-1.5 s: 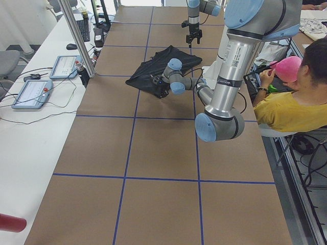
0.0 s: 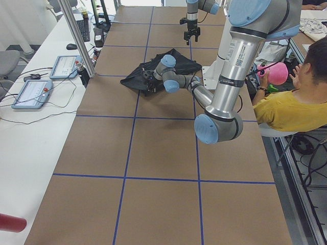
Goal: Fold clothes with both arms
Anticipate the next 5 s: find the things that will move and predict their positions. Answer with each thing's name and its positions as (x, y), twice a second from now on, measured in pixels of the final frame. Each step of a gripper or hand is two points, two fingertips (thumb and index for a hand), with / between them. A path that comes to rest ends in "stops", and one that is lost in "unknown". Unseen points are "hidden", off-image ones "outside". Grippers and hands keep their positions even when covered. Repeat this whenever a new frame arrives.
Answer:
black garment: (161, 71) (150, 73) (145, 74) (143, 76) (143, 77) (143, 77) (143, 77) (143, 77) (143, 77) (143, 77) (146, 75)
pink plush toy: (275, 73) (280, 73) (284, 74) (289, 77) (293, 79) (296, 79) stops
hand on the left: (268, 71)/(262, 69) (275, 73)/(270, 69) (282, 74)/(278, 68) (291, 76)/(286, 64) (297, 77)/(293, 63) (301, 78)/(298, 63) (297, 75)/(295, 64) (294, 74)/(294, 65) (291, 76)/(293, 66) (292, 73)/(293, 66) (294, 75)/(294, 64)
hand on the right: (290, 75)/(294, 69) (288, 82)/(294, 70) outside outside outside outside outside outside outside outside outside
robot's left gripper: (147, 90)/(147, 90) (121, 82)/(121, 81) (106, 77)/(106, 76) (109, 78)/(109, 68) (114, 82)/(113, 70) (115, 83)/(114, 71) (115, 83)/(114, 71) (115, 84)/(114, 72) (116, 84)/(114, 72) (116, 84)/(115, 72) (136, 85)/(133, 73)
robot's right gripper: (188, 45)/(196, 42) (185, 43)/(194, 40) (181, 41)/(190, 39) (177, 47)/(186, 46) (174, 59)/(182, 58) (171, 64)/(179, 63) (169, 65)/(176, 64) (168, 66)/(174, 65) (169, 67)/(172, 66) (170, 65)/(170, 65) (172, 60)/(172, 60)

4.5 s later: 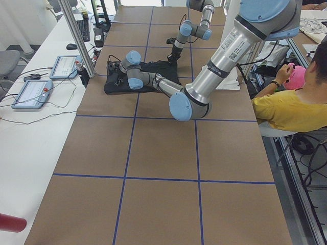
black garment: (143, 77) (146, 75) (149, 74) (150, 73) stops
pink plush toy: (295, 77) (295, 77) (295, 77) hidden hidden hidden hidden hidden hidden (293, 67) hidden
hand on the left: (292, 73)/(293, 66) (294, 75)/(294, 64) (295, 77)/(295, 62) outside outside outside outside outside outside (296, 68)/(299, 60) outside
hand on the right: outside outside outside outside outside (303, 79)/(309, 76) outside outside outside (295, 80)/(301, 76) outside
robot's left gripper: (116, 84)/(115, 72) (137, 85)/(134, 73) (170, 85)/(164, 73) (183, 88)/(177, 78) (188, 89)/(183, 81) (189, 89)/(184, 82) (188, 88)/(183, 81) (187, 87)/(182, 80) (186, 88)/(182, 82) (184, 83)/(184, 83) (187, 74)/(186, 74)
robot's right gripper: (170, 65)/(170, 65) (172, 60)/(172, 60) (175, 57)/(175, 57) (176, 57)/(176, 57) (176, 57)/(177, 57) (176, 57)/(177, 57) (176, 57)/(177, 57) (176, 57)/(177, 57) (176, 57)/(177, 57) (176, 57)/(177, 57) (184, 52)/(184, 52)

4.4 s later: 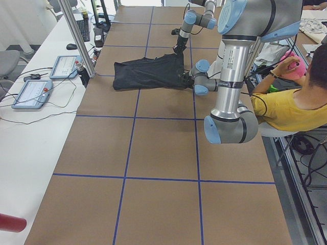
pink plush toy: (293, 67) hidden hidden hidden hidden hidden hidden hidden hidden hidden (316, 78)
hand on the right: (295, 80)/(301, 76) outside outside outside outside outside outside outside outside outside (289, 63)/(288, 60)
robot's left gripper: (184, 85)/(184, 84) (185, 77)/(185, 77) (185, 64)/(185, 64) (160, 60)/(160, 60) (137, 69)/(137, 69) (123, 80)/(120, 73) (122, 78)/(118, 67) (123, 75)/(120, 63) (127, 73)/(125, 61) (130, 74)/(127, 60) (132, 74)/(129, 61)
robot's right gripper: (176, 57)/(177, 57) (181, 54)/(181, 54) (188, 46)/(188, 46) (171, 41)/(172, 41) (150, 46)/(150, 46) (128, 51)/(134, 49) (128, 51)/(137, 48) (146, 53)/(153, 50) (156, 61)/(157, 60) (153, 62)/(153, 62) (146, 61)/(146, 61)

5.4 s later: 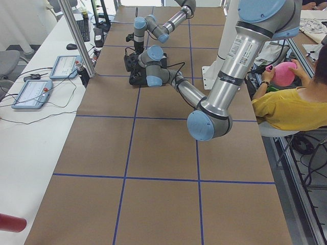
pink plush toy: (283, 74) (276, 75) (269, 77) (267, 77) (268, 76) (268, 75) (270, 74) (271, 74) (270, 75) (268, 76) (272, 73)
hand on the left: (274, 70)/(270, 67) (268, 73)/(263, 71) (263, 76)/(257, 76) (261, 77)/(255, 77) (261, 77)/(255, 77) (261, 77)/(255, 77) (267, 76)/(260, 75) (269, 76)/(262, 75) (265, 80)/(258, 77) (261, 85)/(253, 80) (259, 80)/(251, 77)
hand on the right: (289, 68)/(292, 60) (282, 72)/(285, 66) (275, 75)/(279, 73) (273, 76)/(277, 73) (273, 74)/(278, 72) (273, 73)/(279, 70) (278, 72)/(281, 70) (280, 73)/(283, 69) (276, 75)/(281, 71) (272, 78)/(280, 73) (276, 75)/(283, 71)
robot's left gripper: (132, 76)/(129, 62) (133, 77)/(130, 64) (133, 78)/(131, 65) (132, 91)/(134, 79) (131, 116)/(139, 105) (138, 142)/(148, 130) (138, 155)/(148, 142) (144, 162)/(152, 148) (145, 158)/(153, 143) (145, 153)/(153, 138) (145, 153)/(153, 138)
robot's right gripper: (138, 60)/(138, 60) (128, 52)/(128, 52) (125, 43)/(125, 43) (133, 28)/(136, 27) (145, 14)/(148, 10) (157, 7)/(157, 3) (161, 6)/(161, 1) (165, 5)/(165, 1) stops

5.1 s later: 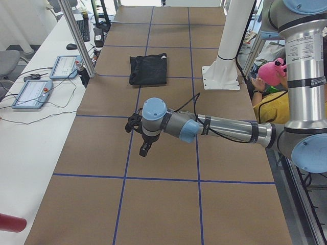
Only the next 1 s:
pink plush toy: (272, 73) (274, 76) (276, 79)
hand on the left: (259, 79)/(250, 77) (264, 78)/(257, 77) (269, 77)/(264, 76)

